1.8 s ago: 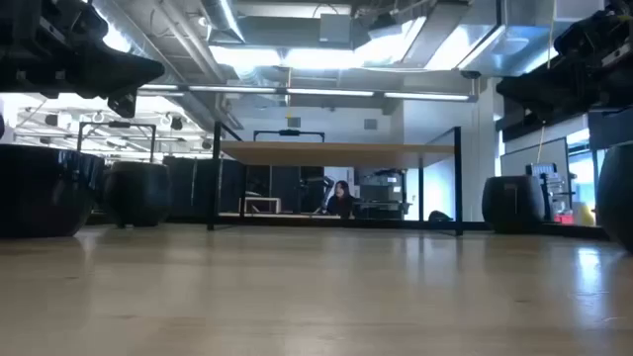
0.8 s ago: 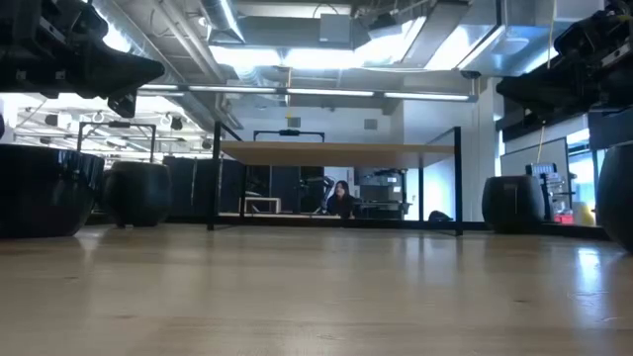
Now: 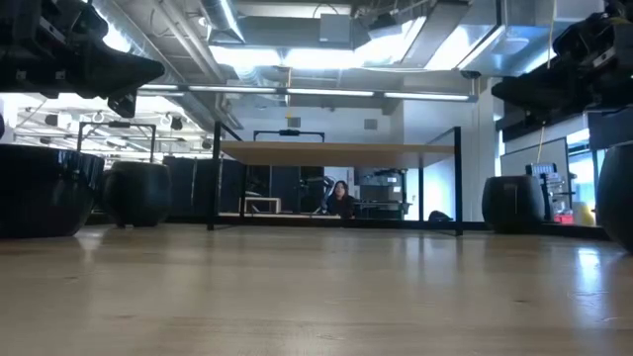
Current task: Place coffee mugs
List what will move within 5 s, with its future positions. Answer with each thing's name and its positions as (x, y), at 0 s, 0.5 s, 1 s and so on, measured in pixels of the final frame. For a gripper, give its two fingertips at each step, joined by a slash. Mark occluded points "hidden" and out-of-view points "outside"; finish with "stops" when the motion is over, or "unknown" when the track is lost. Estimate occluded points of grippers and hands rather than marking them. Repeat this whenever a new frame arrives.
robot's left gripper: (162, 70)/(161, 69) (167, 65)/(167, 65) (166, 33)/(166, 33) (168, 41)/(168, 40) (169, 50)/(169, 49) (170, 53)/(170, 53) (170, 57)/(170, 56) stops
robot's right gripper: (494, 90)/(493, 91) (493, 77)/(492, 78) (489, 64)/(488, 66) (487, 50)/(487, 52) (491, 49)/(491, 51) (544, 80)/(544, 82) outside outside outside outside outside

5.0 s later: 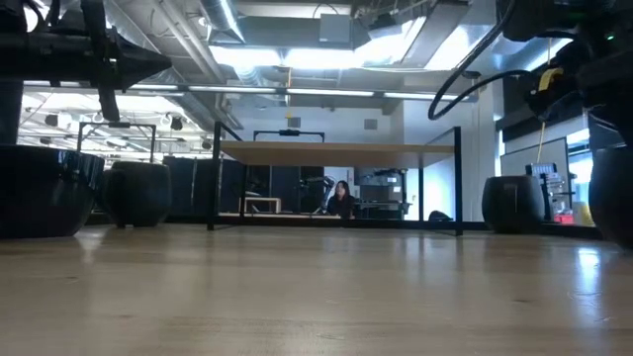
black coffee mug: (615, 196) (607, 186) (571, 177) (510, 177) (487, 187) (489, 193) (490, 195) (490, 195) (491, 194) (495, 193) (500, 190)
robot's left gripper: (172, 62)/(172, 61) (172, 62)/(172, 61) (172, 63)/(172, 62) (174, 67)/(174, 66) (178, 75)/(178, 74) stops
robot's right gripper: outside outside (590, 141)/(590, 141) (541, 165)/(540, 165) (495, 161)/(495, 162) (502, 162)/(497, 169) (496, 98)/(486, 112) (540, 109)/(517, 119) (515, 137)/(495, 145) (518, 174)/(502, 178) (513, 175)/(508, 176)

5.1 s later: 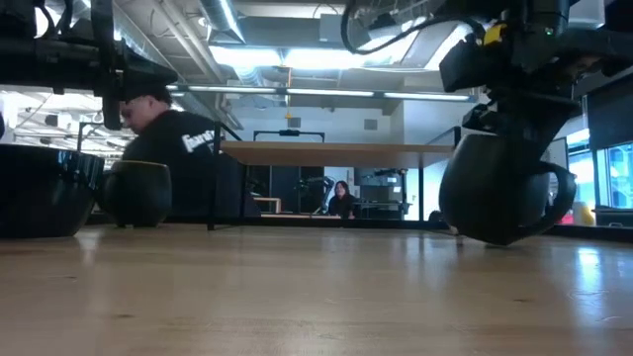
black coffee mug: (501, 190) (485, 136) (444, 86) (417, 66) (410, 89) (406, 102) (404, 96) (406, 78) (465, 167) (463, 193) (456, 196)
robot's right gripper: (516, 177)/(515, 178) (497, 128)/(497, 128) (435, 49)/(435, 49) (417, 51)/(417, 51) (411, 83)/(411, 83) (402, 97)/(402, 97) (402, 95)/(402, 95) (422, 53)/(422, 53) (469, 156)/(469, 156) (477, 178)/(476, 179) (450, 138)/(440, 149)

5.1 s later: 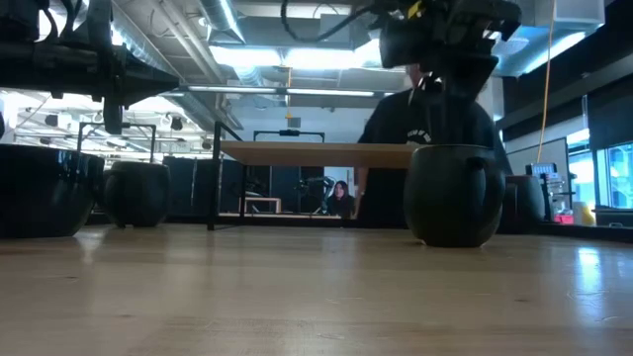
black coffee mug: (455, 196) (455, 196) (456, 196) (459, 188) (455, 141) (410, 72) (404, 104) (403, 120) (404, 124) stops
robot's right gripper: (450, 133)/(440, 144) (487, 90)/(467, 104) (506, 153)/(479, 156) (505, 183)/(489, 184) (492, 119)/(490, 119) (417, 54)/(416, 54) (408, 101)/(408, 101) (402, 111)/(402, 112) (406, 116)/(406, 116) (406, 116)/(406, 119) (409, 120)/(410, 122)

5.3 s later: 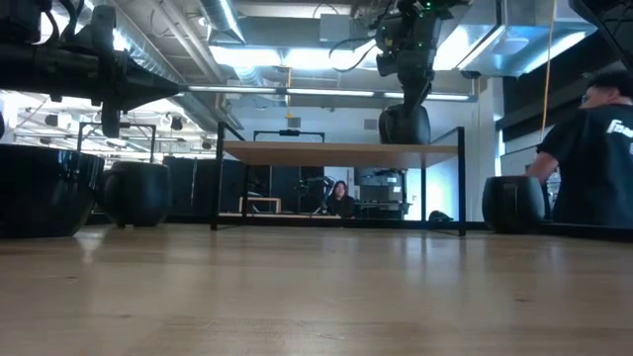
robot's right gripper: (408, 116)/(410, 119) (401, 102)/(404, 106) (366, 70)/(370, 73) (365, 111)/(370, 110) (374, 120)/(379, 118) (376, 120)/(381, 118) (374, 119)/(381, 119) (378, 99)/(385, 100) (399, 65)/(404, 69) (376, 95)/(385, 97) (367, 121)/(376, 118)

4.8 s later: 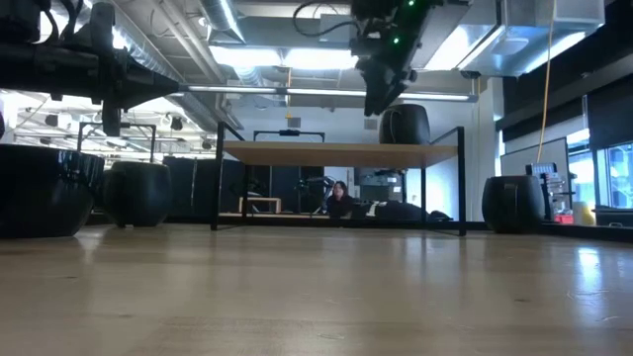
black coffee mug: (136, 194) (136, 194) (136, 194) (136, 194) (136, 194) (136, 194) (136, 194) (136, 194) (136, 194) (132, 171) (181, 86)
robot's left gripper: (179, 87)/(179, 86) (179, 87)/(179, 86) (179, 87)/(179, 86) (177, 71)/(177, 69) (180, 61)/(184, 46) (164, 93)/(179, 84) (159, 144)/(172, 138) (144, 159)/(149, 157) (140, 178)/(142, 177) (136, 171)/(136, 171) (187, 71)/(187, 70)
robot's right gripper: (369, 117)/(378, 115) (380, 125)/(388, 120) (393, 128)/(400, 123) (375, 6)/(375, 23) (451, 65)/(448, 83) (459, 83)/(454, 96) (444, 86)/(450, 96) (461, 101)/(463, 107) stops

